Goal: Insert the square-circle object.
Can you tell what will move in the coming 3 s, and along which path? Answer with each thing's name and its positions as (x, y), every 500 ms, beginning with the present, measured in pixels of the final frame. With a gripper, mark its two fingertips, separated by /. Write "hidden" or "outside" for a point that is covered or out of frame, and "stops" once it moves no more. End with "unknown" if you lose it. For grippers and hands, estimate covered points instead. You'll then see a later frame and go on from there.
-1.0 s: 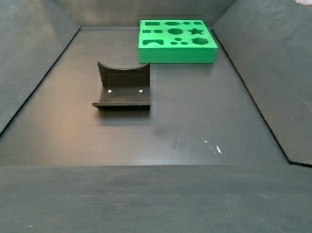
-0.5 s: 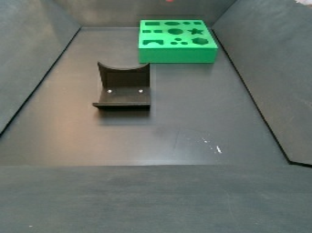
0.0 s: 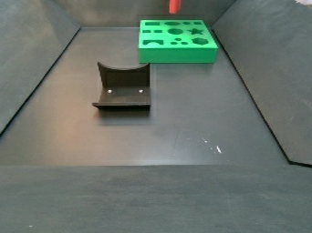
red square-circle peg: (175, 5) (182, 6) (187, 7) (191, 8) (195, 9) stops
robot gripper: outside outside outside outside (201, 5)/(198, 2) (200, 5)/(198, 2) (198, 12)/(197, 8)

